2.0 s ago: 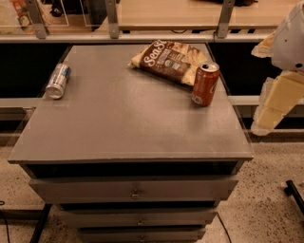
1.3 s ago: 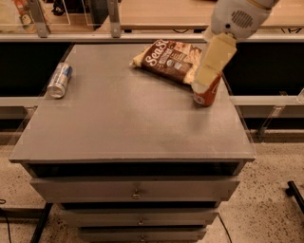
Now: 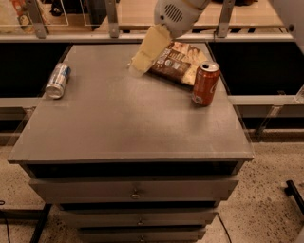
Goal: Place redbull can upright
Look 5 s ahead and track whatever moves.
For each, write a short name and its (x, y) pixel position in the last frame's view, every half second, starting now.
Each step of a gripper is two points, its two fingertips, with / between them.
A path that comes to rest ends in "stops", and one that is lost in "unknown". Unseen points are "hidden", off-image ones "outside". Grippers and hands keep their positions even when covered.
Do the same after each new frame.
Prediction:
robot gripper with yellow fingers: (134, 73)/(154, 31) (88, 92)/(131, 63) (72, 97)/(124, 66) (70, 93)/(123, 63) (67, 81)/(122, 55) (64, 70)/(123, 49) (59, 67)/(120, 51) (53, 69)/(115, 55) (47, 70)/(109, 59) (42, 70)/(104, 60) (36, 70)/(100, 62)

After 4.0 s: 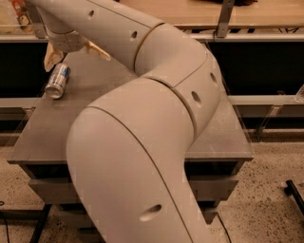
robot gripper with yellow fingers: (47, 70)/(109, 59) (42, 70)/(104, 60) (36, 70)/(100, 62) (31, 69)/(91, 61) (29, 70)/(88, 63) (29, 72)/(87, 65) (31, 74)/(87, 68) (41, 77)/(83, 72) (49, 77)/(77, 74) (55, 78)/(74, 76) (53, 79)/(73, 76)

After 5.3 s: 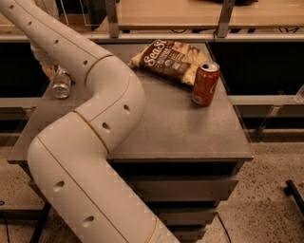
silver and blue Red Bull can: (63, 81) (65, 75) (68, 68) (72, 64) (77, 59) (88, 48) (94, 45) (96, 46) (96, 46) (97, 48) (101, 52)
robot gripper with yellow fingers: (52, 79)/(73, 77) (55, 74)/(76, 72) (58, 68)/(78, 66) (62, 63)/(82, 61) (65, 58)/(86, 56) (73, 43)/(95, 39) (78, 38)/(100, 33) (80, 41)/(101, 35) (80, 40)/(100, 33) (82, 40)/(100, 33) (85, 45)/(103, 36)

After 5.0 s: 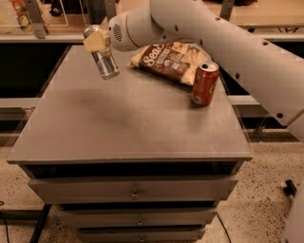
silver and blue Red Bull can: (101, 52) (106, 55) (112, 57) (121, 61) (131, 60) (142, 57) (158, 54) (162, 56) (171, 62) (174, 63) (185, 65)
robot gripper with yellow fingers: (85, 45)/(103, 36) (90, 49)/(106, 41) (96, 52)/(112, 43) (105, 55)/(119, 45) (116, 53)/(129, 44) (127, 50)/(139, 41) (145, 49)/(156, 39) (149, 51)/(161, 41) (161, 57)/(175, 47) (163, 58)/(178, 48) (174, 60)/(189, 50)

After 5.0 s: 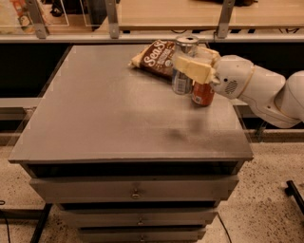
silver and blue Red Bull can: (185, 65) (202, 69) (218, 75) (228, 80) (228, 82) (231, 86) (234, 90) (237, 99) (237, 112) (232, 115) (230, 119)
robot gripper with yellow fingers: (174, 60)/(189, 50) (192, 65)/(207, 54) (208, 72)/(223, 61) (218, 79)/(233, 67) (218, 82)/(234, 69) (221, 87)/(236, 73) (223, 92)/(239, 77) (227, 101)/(243, 85) (228, 113)/(242, 98) (223, 118)/(238, 102) (220, 121)/(235, 105)

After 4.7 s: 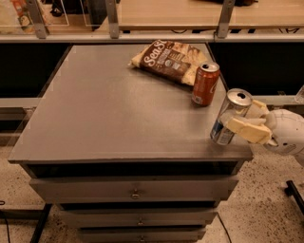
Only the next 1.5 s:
silver and blue Red Bull can: (231, 117) (230, 120) (229, 124) (234, 125)
robot gripper with yellow fingers: (221, 119)/(237, 103) (219, 123)/(234, 105) (219, 128)/(235, 108) (226, 151)/(234, 96)

